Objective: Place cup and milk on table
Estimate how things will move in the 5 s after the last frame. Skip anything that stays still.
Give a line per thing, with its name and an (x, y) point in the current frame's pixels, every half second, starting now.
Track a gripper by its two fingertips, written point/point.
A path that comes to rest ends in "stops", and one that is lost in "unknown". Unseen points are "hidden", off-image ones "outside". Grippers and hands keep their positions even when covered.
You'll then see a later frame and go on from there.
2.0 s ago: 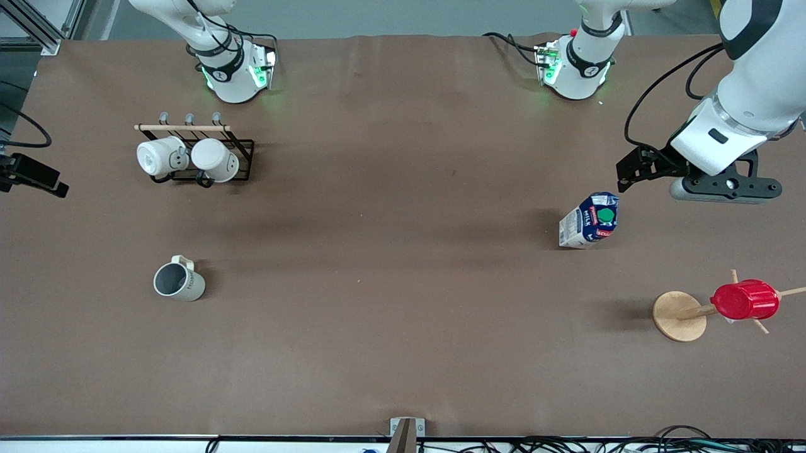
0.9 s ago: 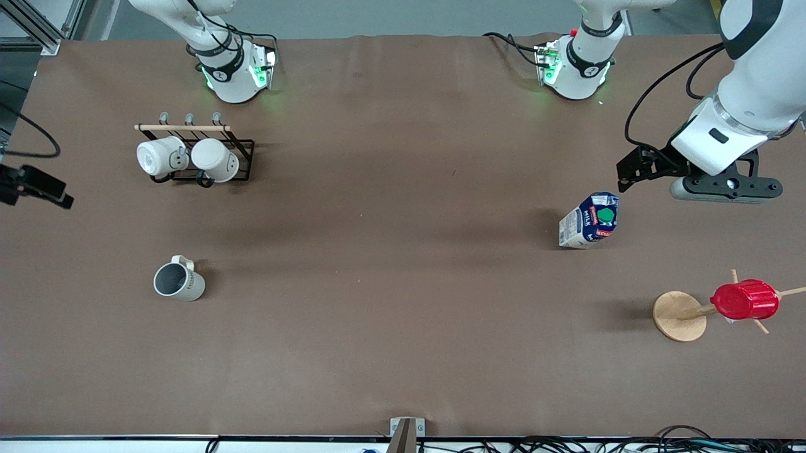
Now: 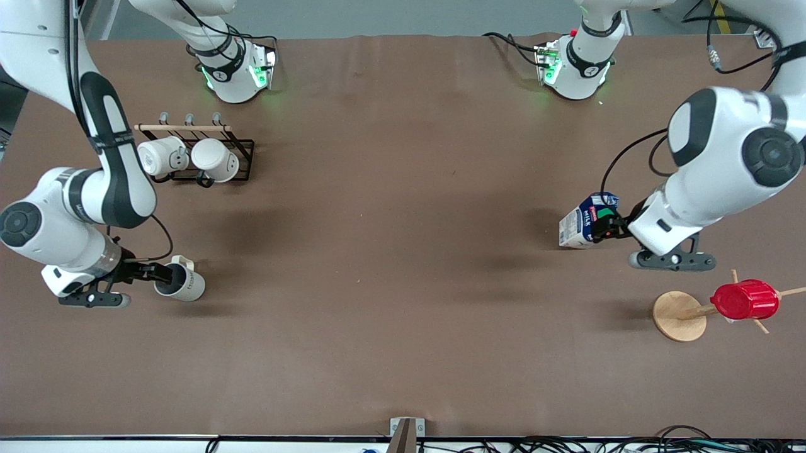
grey mug: (179, 279) (179, 279) (179, 281) (193, 284) (254, 278) (340, 258) (396, 246) stops
robot's left gripper: (595, 241)/(638, 243) (576, 248)/(614, 251) (569, 244)/(606, 247) (573, 246)/(606, 248) (582, 249)/(600, 250) (581, 249)/(600, 249) (582, 249)/(600, 250) (586, 249)/(605, 250) (588, 242)/(607, 243) (589, 230)/(608, 230) (586, 224)/(605, 224)
robot's right gripper: (131, 280)/(167, 280) (141, 286)/(173, 286) (158, 287)/(165, 287) (162, 289)/(164, 289) (233, 289)/(235, 288) (332, 262)/(334, 262) (381, 249)/(383, 249) (384, 246)/(386, 246) (375, 249)/(391, 247) (287, 271)/(327, 274) (123, 245)/(168, 262)

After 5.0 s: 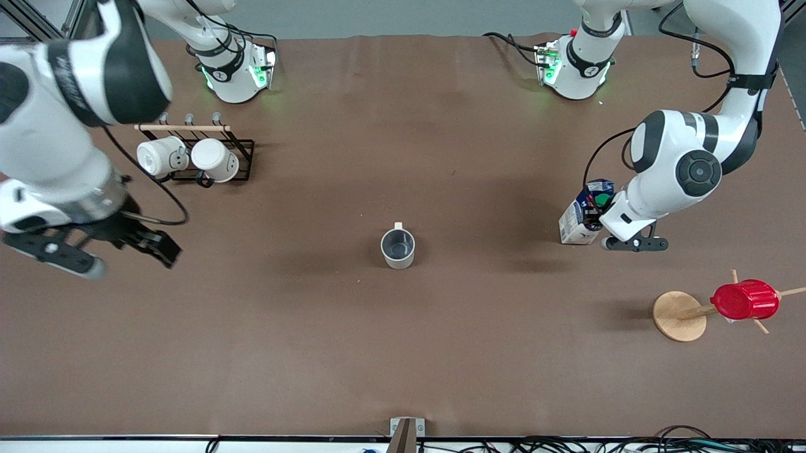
blue and white milk carton: (587, 213) (583, 212) (543, 215) (504, 218) (466, 222) (447, 225) stops
robot's left gripper: (586, 224)/(605, 224) (589, 223)/(600, 224) (586, 240)/(593, 241) (497, 248)/(503, 249) (460, 235)/(465, 236) (441, 237)/(447, 238) (432, 242)/(450, 246) (428, 248)/(466, 255) (492, 240)/(535, 243) (540, 193)/(584, 196) (594, 197)/(642, 201)
robot's right gripper: (126, 246)/(170, 263) (27, 190)/(77, 202) (7, 162)/(59, 170) stops

